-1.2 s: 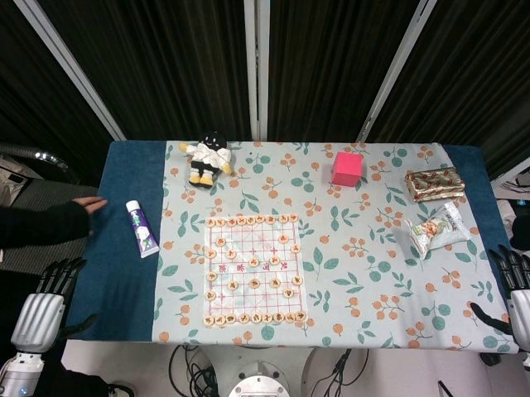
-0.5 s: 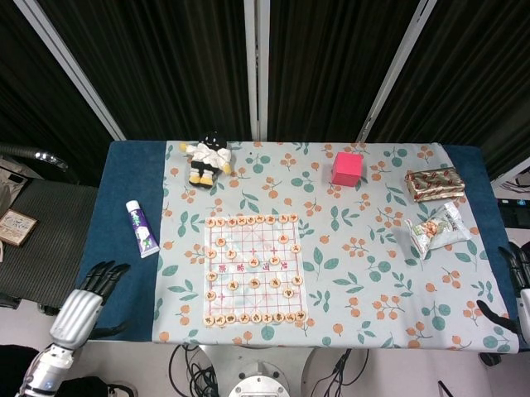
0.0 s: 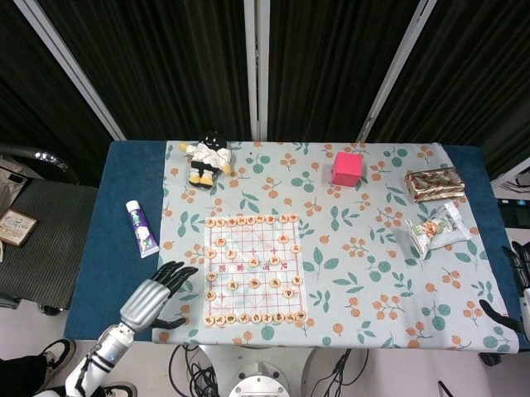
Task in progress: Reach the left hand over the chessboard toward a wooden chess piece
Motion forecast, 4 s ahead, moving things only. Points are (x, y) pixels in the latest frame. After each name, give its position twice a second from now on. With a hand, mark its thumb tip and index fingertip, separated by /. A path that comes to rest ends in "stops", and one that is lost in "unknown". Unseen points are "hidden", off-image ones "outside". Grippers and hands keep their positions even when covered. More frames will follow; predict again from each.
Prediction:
round wooden chess piece: (211, 276) (211, 276) (211, 276) (211, 276) (211, 276) (211, 274) (211, 267) stops
left robot hand: (185, 319)/(198, 270) (198, 293)/(208, 257) (207, 286)/(214, 262) (212, 285)/(215, 267) (213, 283)/(215, 268) (212, 280)/(214, 269) (211, 272)/(213, 261) (210, 269)/(213, 257) (210, 269)/(215, 254)
right robot hand: (480, 300)/(503, 246) (481, 300)/(504, 246) (482, 300)/(504, 245) (484, 300)/(507, 246) (488, 300)/(510, 246) (487, 299)/(510, 246) (489, 300)/(513, 247) stops

